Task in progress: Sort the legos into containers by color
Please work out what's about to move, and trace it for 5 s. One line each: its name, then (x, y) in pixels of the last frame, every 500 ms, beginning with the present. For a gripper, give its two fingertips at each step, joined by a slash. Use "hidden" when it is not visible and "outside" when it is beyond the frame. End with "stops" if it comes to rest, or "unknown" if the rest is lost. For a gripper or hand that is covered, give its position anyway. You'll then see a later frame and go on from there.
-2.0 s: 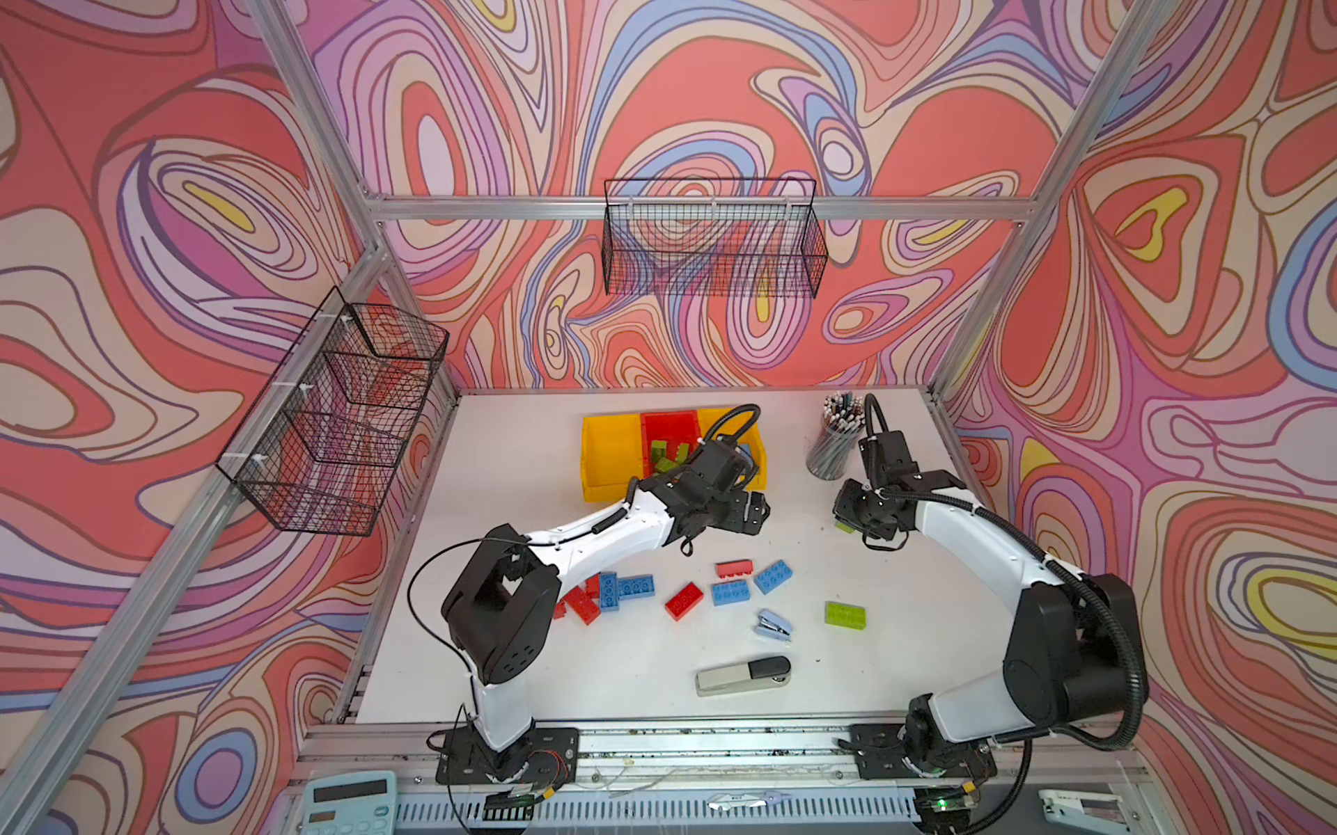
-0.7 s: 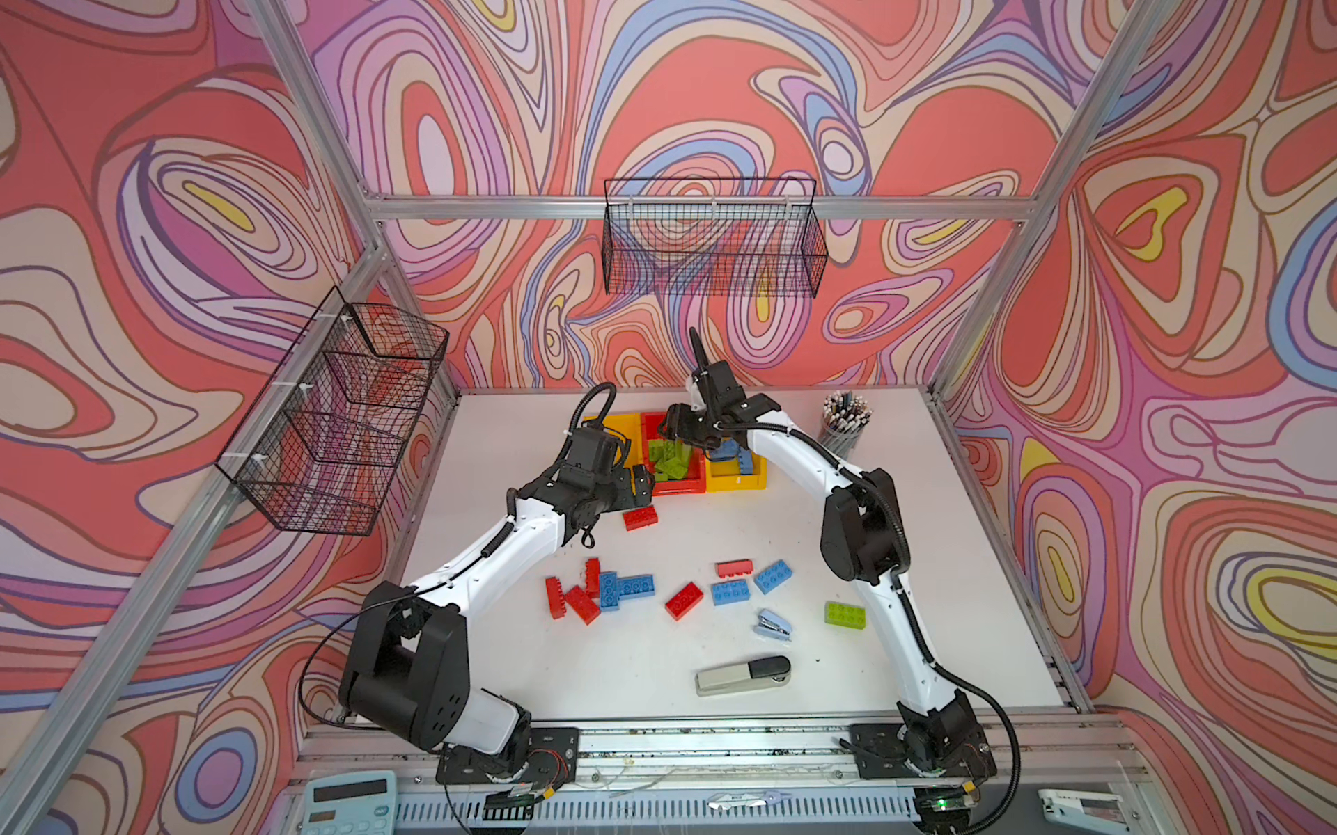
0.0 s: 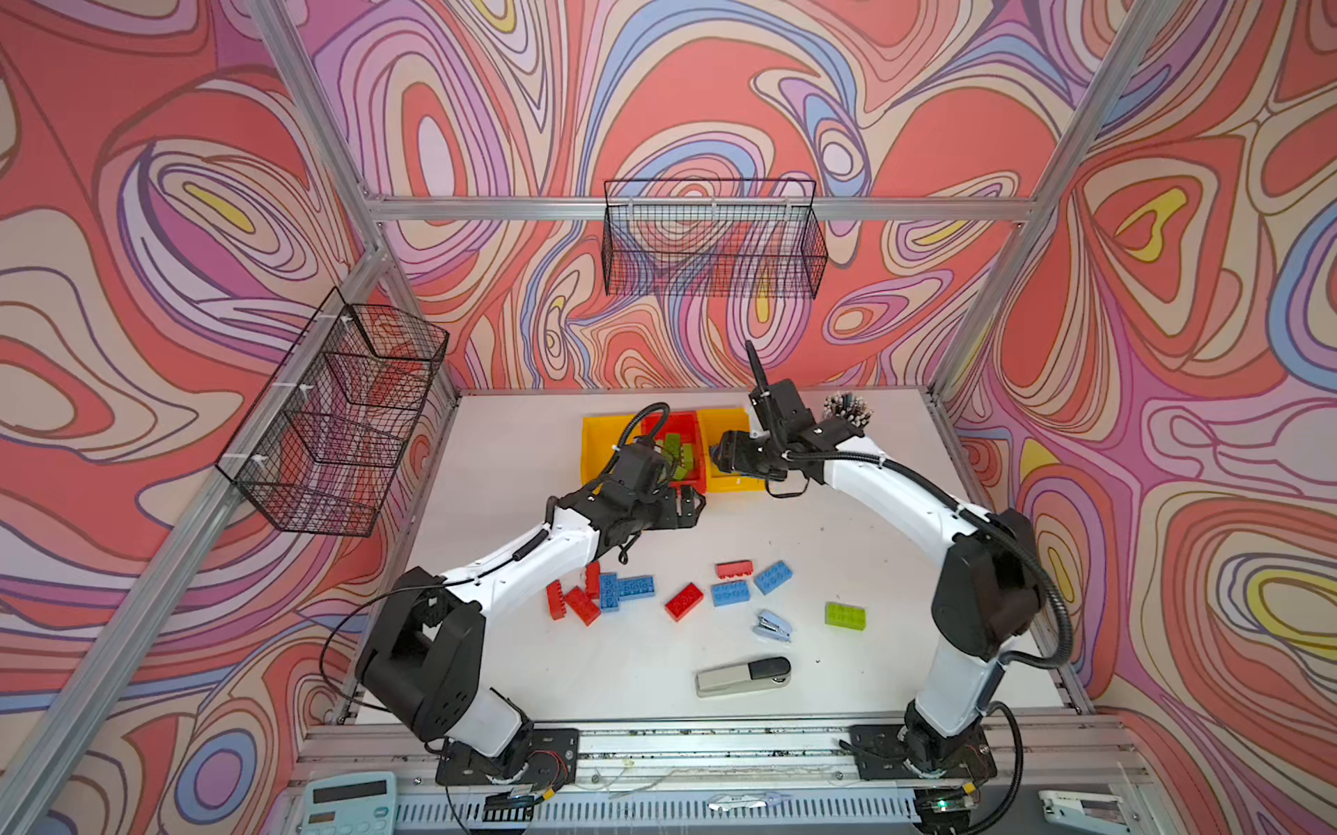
green lego brick: (844, 614) (844, 614) (844, 614) (840, 616) (833, 606) (800, 545) (725, 454) (668, 446) stops
robot's left gripper: (647, 506)/(696, 504) (716, 539)/(767, 549) (726, 539)/(778, 549) (719, 537)/(772, 549) (715, 539)/(767, 552) (677, 519)/(729, 525) (618, 505)/(670, 499) (591, 499)/(641, 487) (594, 510)/(643, 497) (617, 540)/(665, 526) (624, 548)/(674, 535)
robot's right gripper: (715, 458)/(749, 465) (799, 565)/(848, 578) (820, 601)/(873, 618) (812, 601)/(860, 617) (816, 610)/(849, 621) (785, 526)/(816, 536) (708, 438)/(734, 446) (662, 427)/(686, 434) (655, 415)/(691, 426) (710, 454)/(754, 462) (741, 474)/(787, 483)

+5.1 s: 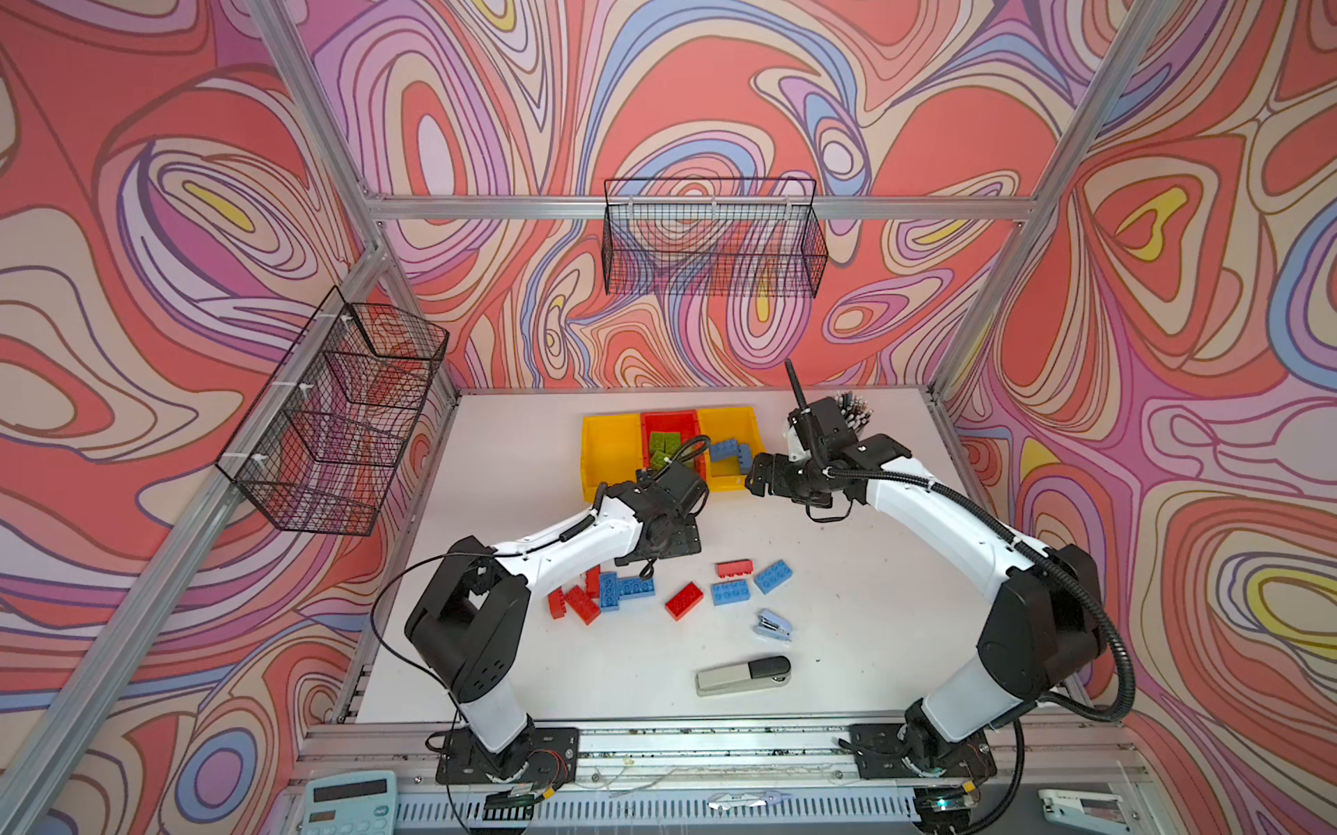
blue lego brick: (773, 576) (773, 576) (773, 576) (773, 576) (773, 576) (768, 566) (750, 518) (732, 468) (724, 455) stops
robot's left gripper: (634, 550)/(685, 542) (652, 557)/(705, 555) (633, 559)/(686, 553) (620, 561)/(673, 552) (614, 555)/(665, 543) (625, 532)/(676, 524) (619, 524)/(670, 519) (604, 523)/(656, 518) (587, 536)/(641, 533) (592, 561)/(645, 555) (630, 593)/(683, 584)
robot's right gripper: (748, 484)/(793, 493) (781, 556)/(823, 560) (761, 577)/(807, 570) (750, 581)/(794, 567) (754, 581)/(785, 570) (753, 574)/(784, 565) (732, 525)/(763, 520) (720, 441)/(749, 441) (706, 436)/(746, 437) (728, 446)/(773, 450) (761, 476)/(808, 481)

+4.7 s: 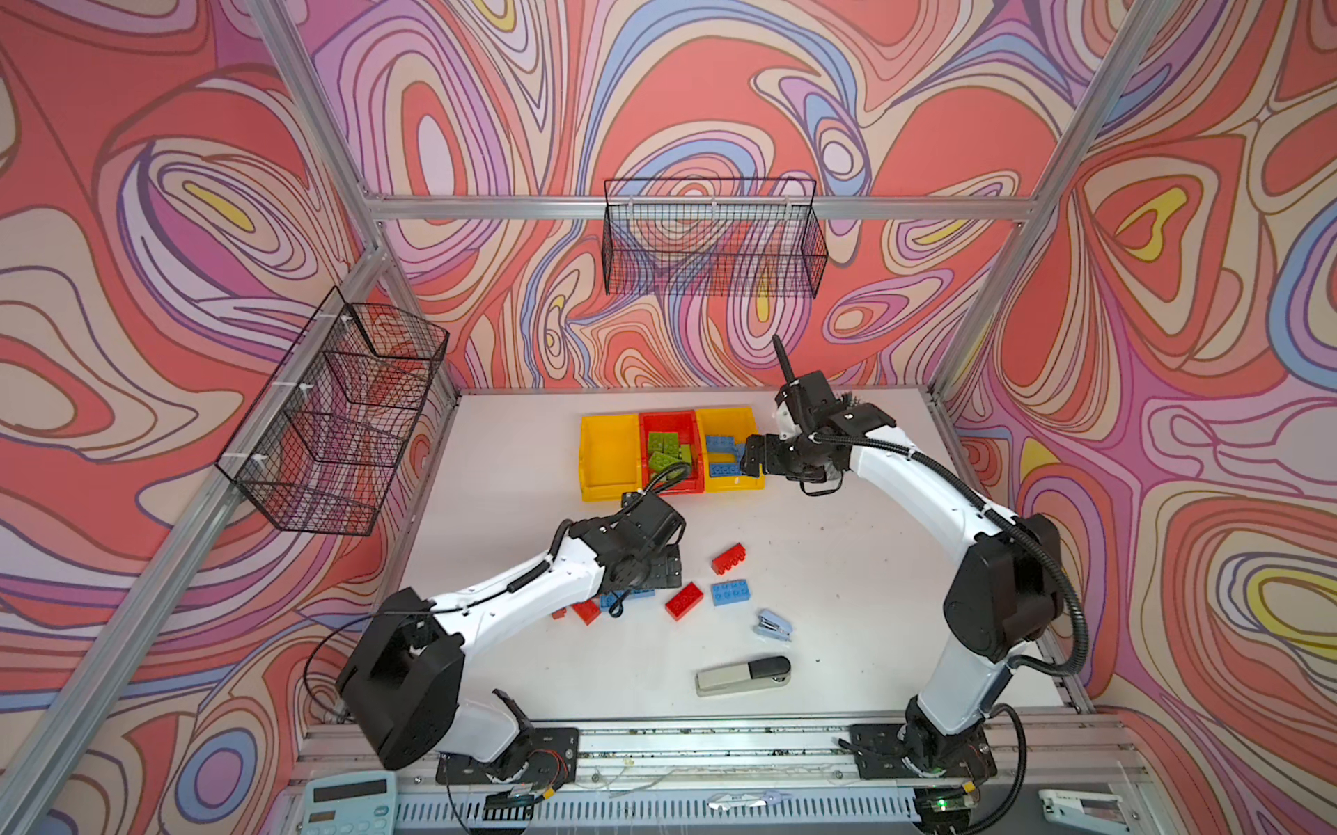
blue lego brick: (635, 587) hidden hidden hidden hidden hidden hidden (725, 449) (723, 442) stops
robot's left gripper: (616, 573)/(669, 569) (631, 607)/(683, 595) (618, 602)/(669, 589) (613, 587)/(663, 577) (618, 593)/(655, 586) (631, 584)/(649, 582) (687, 500)/(706, 499) (712, 451)/(731, 449) (721, 426)/(751, 422) (696, 438)/(739, 433) (608, 528)/(656, 516)
robot's right gripper: (741, 467)/(787, 472) (767, 479)/(815, 484) (774, 478)/(824, 481) (769, 480)/(818, 483) (767, 481)/(816, 484) (777, 495)/(827, 499) (798, 495)/(849, 502) (819, 497)/(873, 510) (820, 478)/(874, 494) (810, 463)/(863, 478) (788, 475)/(837, 488)

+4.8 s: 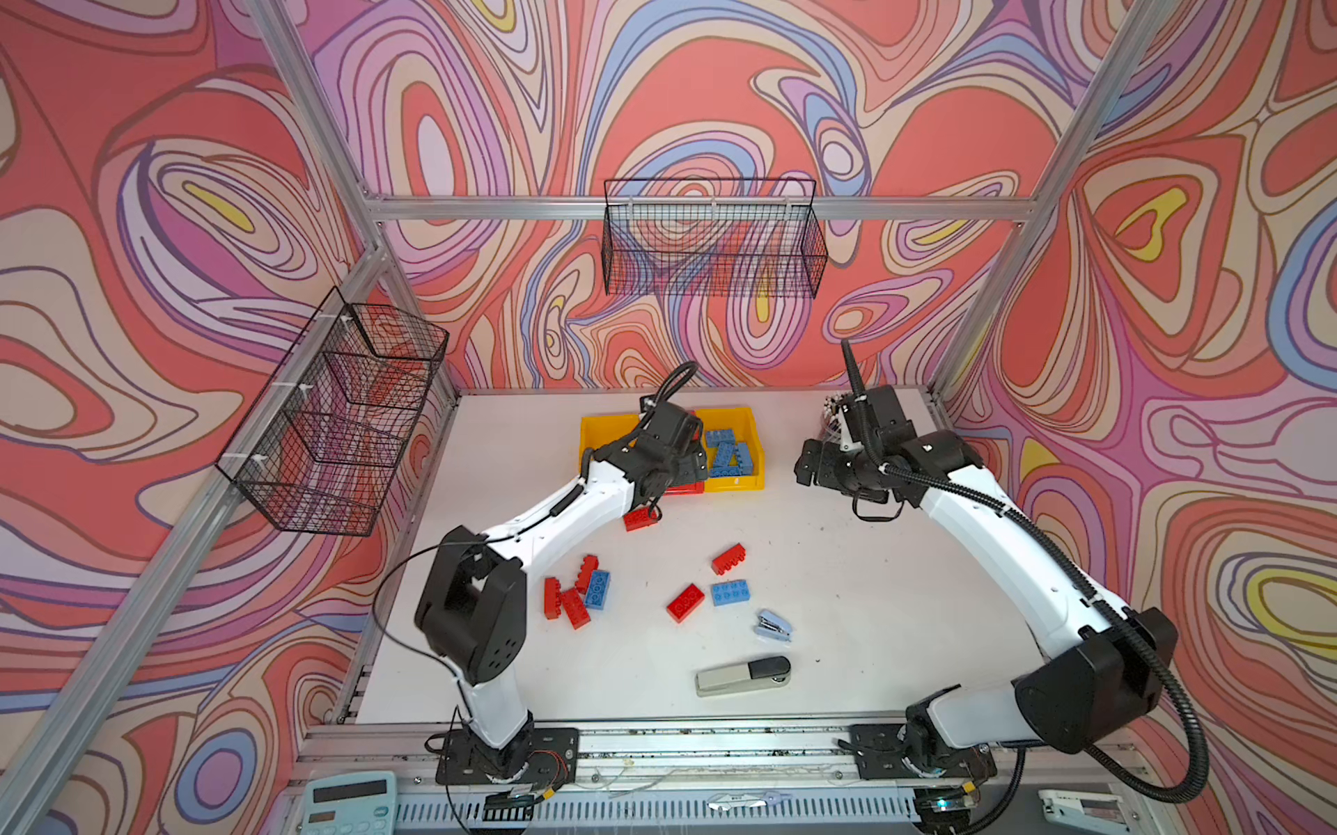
robot's left gripper: (647, 468)/(695, 460) (584, 590)/(630, 576) (583, 606)/(629, 594) (582, 593)/(626, 581) (561, 580)/(604, 563) (558, 583)/(600, 564) (580, 592)/(622, 580) (593, 591)/(631, 582) (567, 605)/(608, 593) (593, 579)/(632, 567) (594, 592)/(629, 582)
robot's right gripper: (797, 468)/(848, 481) (782, 480)/(830, 492) (785, 481)/(832, 493) (788, 485)/(837, 496) (789, 484)/(837, 497) (785, 484)/(833, 496) (783, 486)/(832, 497) (795, 489)/(845, 500) stops

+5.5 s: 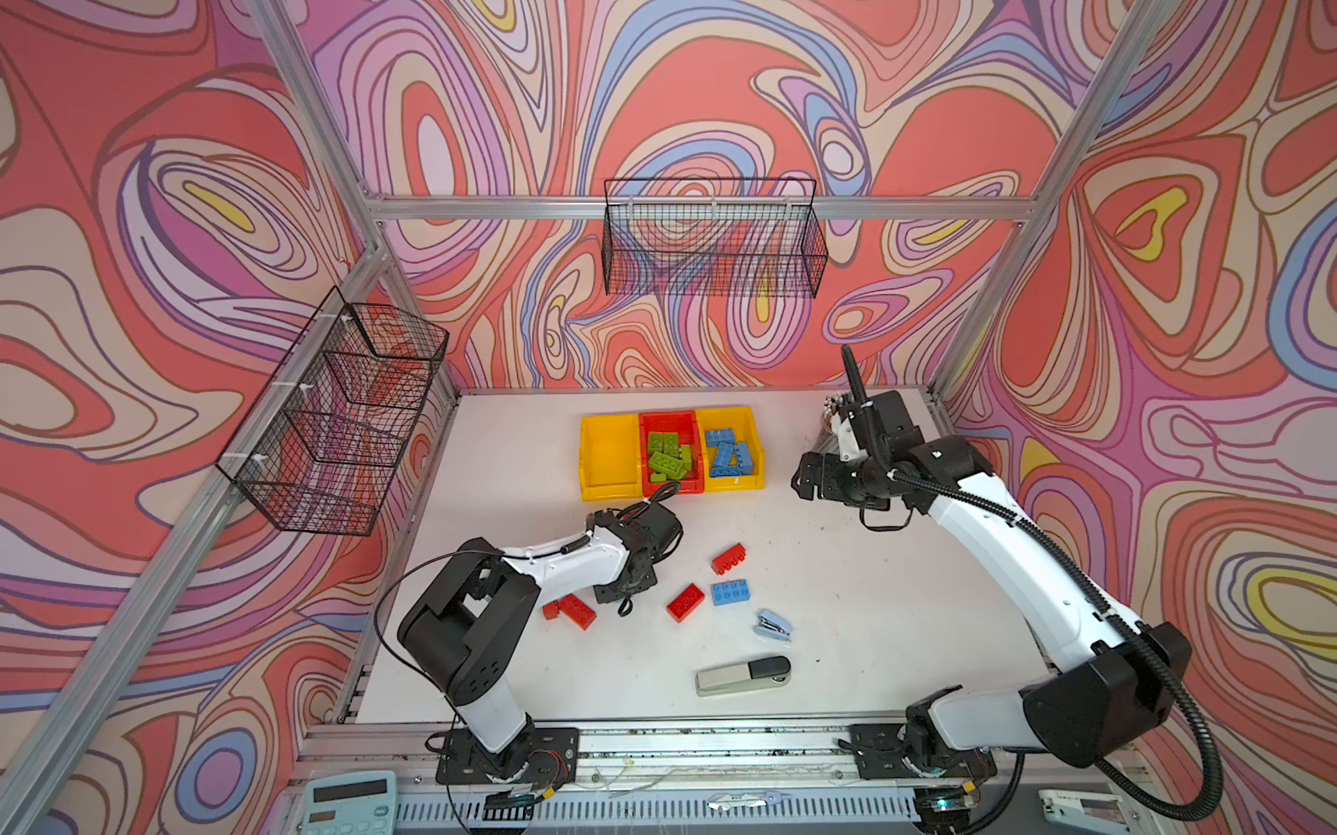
blue lego brick: (729, 591) (729, 591) (729, 591) (729, 591) (729, 591) (729, 591) (729, 591) (729, 591) (731, 593) (719, 542) (725, 484)
robot's left gripper: (610, 588)/(627, 582) (644, 560)/(649, 559) (712, 465)/(717, 464) (716, 430)/(729, 428) (710, 439)/(749, 432) (636, 514)/(687, 504) (558, 591)/(613, 571) (551, 604)/(606, 588) (552, 592)/(607, 577) (573, 553)/(628, 542) (581, 520)/(635, 513)
robot's right gripper: (794, 483)/(845, 491) (791, 479)/(841, 488) (808, 480)/(860, 494) (811, 471)/(864, 486) (806, 464)/(859, 479) (768, 534)/(819, 540) (721, 588)/(769, 587) (712, 598)/(760, 595) (715, 593)/(745, 590) (703, 543)/(735, 540) (730, 453)/(760, 454)

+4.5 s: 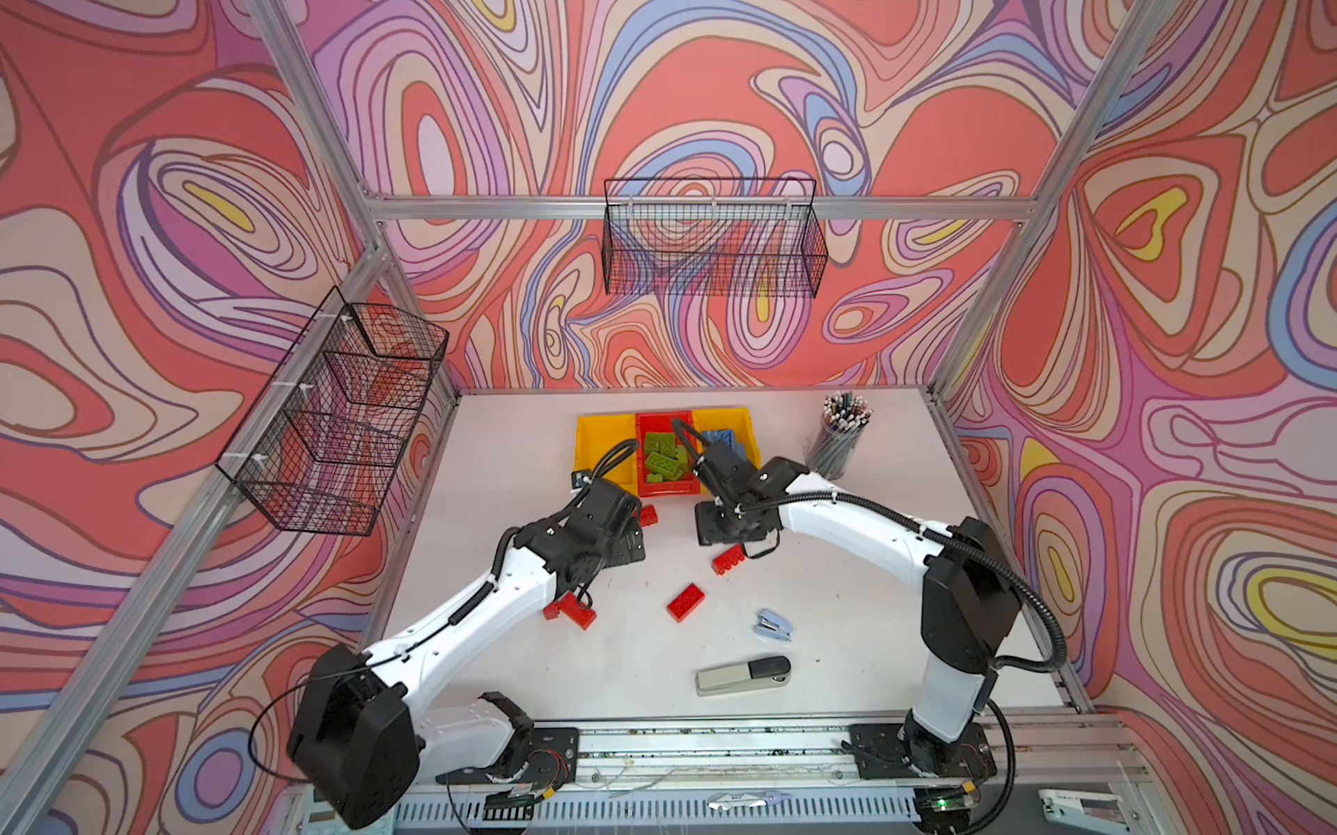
blue lego brick: (719, 539) (725, 480) (725, 449) stops
red lego brick: hidden hidden (591, 559) hidden hidden hidden (590, 562) (589, 556) (588, 532) hidden hidden
robot's left gripper: (576, 547)/(631, 537) (579, 519)/(634, 513) (568, 515)/(622, 505) (562, 533)/(615, 520) (555, 571)/(607, 555) (563, 555)/(602, 545) (579, 558)/(598, 553) (574, 571)/(585, 568) (573, 564)/(575, 563) (593, 462)/(596, 461) (588, 448)/(615, 444)
robot's right gripper: (702, 533)/(734, 530) (730, 452)/(760, 453) (713, 432)/(741, 433) (708, 435)/(749, 437) (723, 456)/(768, 460) (724, 486)/(770, 491) (725, 484)/(771, 489) (712, 471)/(756, 474) (713, 470)/(758, 471) (730, 467)/(776, 472) (741, 460)/(788, 466)

